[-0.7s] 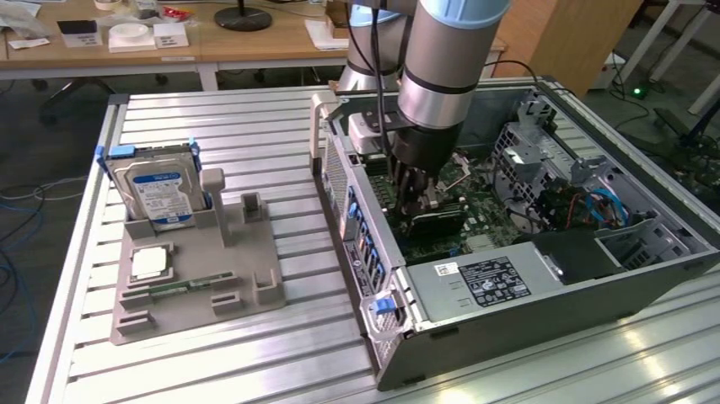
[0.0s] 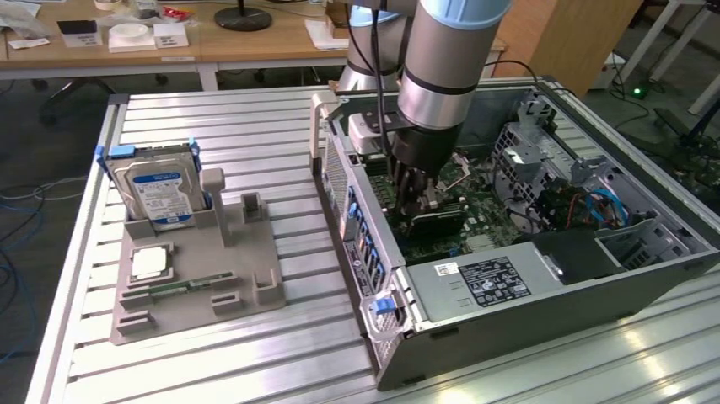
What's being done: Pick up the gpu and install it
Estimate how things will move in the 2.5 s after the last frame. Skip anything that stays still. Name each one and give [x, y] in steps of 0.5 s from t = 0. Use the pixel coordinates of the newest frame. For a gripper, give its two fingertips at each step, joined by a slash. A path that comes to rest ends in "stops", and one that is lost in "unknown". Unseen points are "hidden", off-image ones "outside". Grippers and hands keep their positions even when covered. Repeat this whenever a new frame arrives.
gripper: [399, 219]/[399, 220] [399, 218]/[400, 219] [400, 217]/[400, 217] [400, 216]/[400, 217] [405, 216]/[405, 216] [415, 214]/[416, 214]

